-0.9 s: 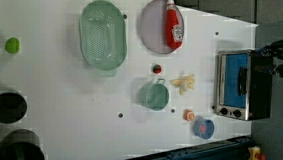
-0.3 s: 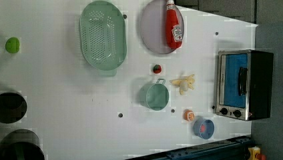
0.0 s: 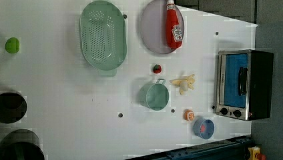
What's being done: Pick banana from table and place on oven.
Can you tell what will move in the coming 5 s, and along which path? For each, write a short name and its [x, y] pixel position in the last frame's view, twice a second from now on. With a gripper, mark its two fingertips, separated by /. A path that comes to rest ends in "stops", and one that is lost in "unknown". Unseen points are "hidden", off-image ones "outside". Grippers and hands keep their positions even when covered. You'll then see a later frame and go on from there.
peeled plush banana: [184, 84] [184, 84] [184, 84] [184, 84] [183, 83] [185, 83] [225, 80] [265, 77] [273, 79] [278, 85] [272, 89]
black robot gripper: outside [218, 81]/[228, 98] [196, 81]/[206, 96] [185, 80]/[194, 94] [181, 79]/[188, 90] [183, 79]/[187, 87] outside outside outside outside [268, 85]/[272, 93]

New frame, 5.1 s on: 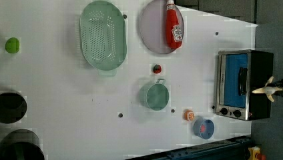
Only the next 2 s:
peeled plush banana: [269, 90] [263, 89] stops
black robot gripper: [268, 85]/[272, 93] [271, 80]/[276, 93] outside outside [248, 72]/[260, 92]

